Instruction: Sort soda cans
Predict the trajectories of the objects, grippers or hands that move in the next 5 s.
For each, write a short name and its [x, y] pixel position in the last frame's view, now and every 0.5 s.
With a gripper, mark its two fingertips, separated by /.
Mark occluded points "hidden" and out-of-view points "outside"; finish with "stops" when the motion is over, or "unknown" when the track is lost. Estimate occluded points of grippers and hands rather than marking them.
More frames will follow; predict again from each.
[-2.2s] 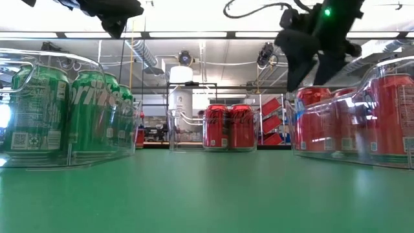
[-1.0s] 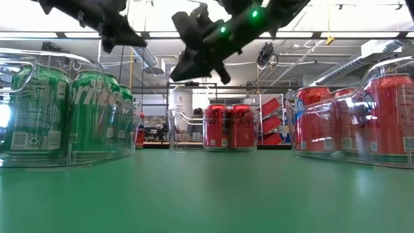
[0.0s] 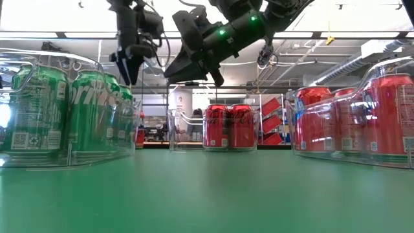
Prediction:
red Fanta can: [136, 129] [136, 129] [136, 129] [136, 129] [136, 129] [137, 127] [139, 124] [149, 113] [170, 90] [191, 67] [237, 35]
robot's left gripper: [128, 86]/[133, 86] [125, 106]/[131, 107] [120, 105]/[123, 106] [128, 105]/[131, 107] [128, 107]/[135, 110] [127, 113]/[136, 113] [127, 126]/[134, 127] [140, 106]/[143, 106] [166, 81]/[166, 79] [189, 57]/[178, 52] [221, 40]/[207, 31]
robot's right gripper: [165, 76]/[169, 79] [163, 74]/[167, 78] [163, 74]/[167, 78] [161, 72]/[167, 79] [159, 70]/[168, 79] [159, 70]/[168, 80] [159, 69]/[167, 79] [165, 54]/[172, 64] outside/[230, 2] outside outside/[318, 3]

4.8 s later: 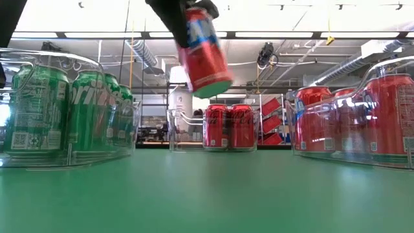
red Fanta can: [204, 53] [288, 9] [251, 34] [211, 57] [227, 44] [259, 36] [271, 69] [276, 109] [274, 115] [272, 120] [272, 120]
clear plastic bin with Fanta cans: [362, 116] [362, 116] [362, 116] [362, 116] [352, 116] [336, 116] [313, 117] [290, 118] [286, 119] [282, 120] [282, 120]
red Fanta can: [314, 120] [314, 120] [314, 120] [314, 120] [307, 122] [302, 123] [297, 123] [292, 123] hidden hidden hidden
red Fanta can: [350, 121] [350, 121] [350, 121] [350, 121] [347, 121] hidden hidden [337, 121] [332, 121] [329, 120] [329, 120]
red Fanta can: [392, 116] [392, 116] [392, 116] [392, 116] [372, 117] [354, 117] [341, 117] [326, 117] [317, 118] [309, 118] [309, 118]
robot's left gripper: [202, 53]/[186, 47] [270, 8]/outside [242, 38]/[234, 32] [206, 58]/[191, 54] [212, 55]/[197, 51] [248, 39]/[246, 29] [263, 65]/[260, 61] [260, 102]/[255, 105] [260, 104]/[255, 107] [262, 102]/[259, 106] [255, 97]/[252, 105]
robot's right gripper: outside outside/[341, 6] outside outside outside [412, 63]/[412, 63] [408, 14]/[408, 14] [382, 14]/[382, 14] [373, 14]/[373, 14] [371, 11]/[371, 11] [367, 11]/[367, 11]

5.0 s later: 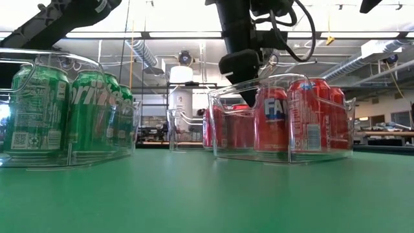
red Fanta can: [272, 120] [272, 120] [272, 120] [272, 120] [272, 120] [272, 120] [274, 121] [288, 123] [303, 123] [315, 124] [315, 125]
clear plastic bin with Fanta cans: [282, 120] [282, 120] [282, 120] [282, 120] [282, 120] [282, 120] [286, 120] [304, 123] [321, 124] [334, 125] [334, 125]
red Fanta can: [329, 120] [329, 120] [329, 120] [329, 120] [329, 120] [329, 120] [332, 121] [349, 121] [365, 122] [378, 122] [377, 122]
red Fanta can: [309, 118] [309, 118] [309, 118] [309, 118] [309, 118] [309, 118] [311, 118] [323, 119] [336, 120] [347, 121] [344, 121]
robot's left gripper: [255, 97]/[252, 105] [240, 95]/[233, 104] [221, 71]/[221, 71] [223, 32]/[223, 32] outside outside outside outside outside stops
robot's right gripper: [367, 11]/[367, 11] [354, 10]/[354, 10] [332, 4]/[332, 4] outside [250, 21]/[250, 21] [191, 49]/[191, 49] [197, 105]/[197, 105] [220, 113]/[220, 113] [243, 116]/[243, 116] [257, 80]/[257, 80] [298, 93]/[298, 93]

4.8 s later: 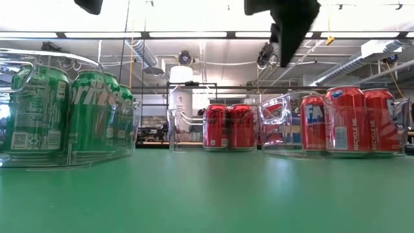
red Fanta can: [315, 124] [316, 125] [320, 126] [327, 127] [330, 127] [322, 128] [312, 129] [309, 129] stops
clear plastic bin with Fanta cans: [334, 125] [333, 126] [338, 127] [344, 128] [346, 128] [333, 129] [322, 130] [318, 131] stops
red Fanta can: [378, 122] [376, 122] [372, 123] [377, 124] [379, 125] [365, 127] [351, 128] [346, 129] stops
red Fanta can: [347, 121] [341, 122] [336, 124] [342, 125] [344, 126] [337, 127] [327, 128] [322, 129] stops
robot's left gripper: outside outside outside outside outside outside outside outside [128, 20]/[128, 20] outside [80, 74]/[80, 74]
robot's right gripper: [282, 66]/[282, 66] [307, 118]/[307, 118] [321, 132]/[321, 132] [339, 132]/[339, 132] [367, 126]/[367, 126] [360, 127]/[360, 127] [349, 133]/[349, 133] [341, 134]/[341, 134] [314, 112]/[314, 112] [269, 86]/[269, 86] [262, 77]/[262, 77]

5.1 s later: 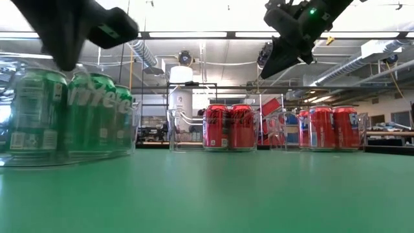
clear plastic bin with Sprite cans: [59, 112] [56, 117] [56, 118] [56, 118] [54, 118] [53, 118] [52, 118] [52, 118] [54, 118] [61, 119] [70, 120]
green Sprite can: [37, 113] [39, 117] [41, 118] [41, 118] [38, 118] [34, 118] [32, 118] [32, 118] [36, 118] [50, 118] [68, 118]
green Sprite can: [91, 115] [76, 117] [74, 117] [74, 117] [70, 117] [64, 116] [62, 116] [62, 116] [64, 116] [74, 115] [85, 115]
green Sprite can: [116, 120] [113, 120] [112, 120] [112, 120] [110, 120] [106, 120] [104, 120] [104, 120] [107, 119] [117, 119] [130, 118]
robot's left gripper: [66, 75]/[66, 75] outside outside outside outside outside outside outside outside outside outside
robot's right gripper: [262, 77]/[262, 77] [259, 75]/[259, 75] [177, 62]/[179, 65] [139, 81]/[144, 84] [138, 106]/[138, 106] [123, 97]/[123, 97] [122, 83]/[127, 82] [124, 90]/[127, 87] [127, 103]/[129, 100] [138, 101]/[139, 99] [152, 95]/[154, 95]

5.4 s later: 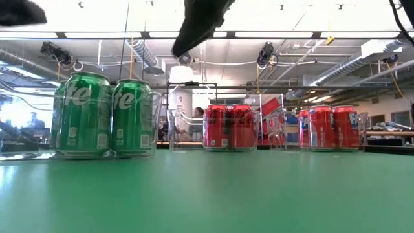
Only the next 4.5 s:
clear plastic bin with Sprite cans: [74, 120] [75, 121] [83, 122] [92, 123] [100, 124] [100, 124] [95, 125] [80, 126] stops
green Sprite can: [71, 118] hidden hidden hidden [94, 121] [94, 121] [91, 122] [80, 122] stops
green Sprite can: [87, 115] [89, 117] [92, 118] [108, 119] [124, 120] [126, 121] [125, 121] [115, 122] stops
green Sprite can: [132, 118] [131, 118] [131, 119] [138, 121] [145, 124] [146, 124] [144, 124] [131, 125] stops
robot's left gripper: outside outside [21, 115]/[21, 115] [100, 140]/[100, 140] [93, 150]/[93, 150] [181, 119]/[181, 119] [177, 117]/[177, 117] [159, 117]/[159, 117] [125, 88]/[125, 88] [38, 107]/[38, 107]
robot's right gripper: [173, 53]/[174, 55] [194, 64]/[194, 64] [208, 94]/[208, 94] [236, 76]/[236, 76] [258, 74]/[258, 74] [254, 62]/[254, 62] [248, 56]/[248, 56] [250, 55]/[250, 55] [255, 58]/[255, 58] [255, 58]/[255, 58]

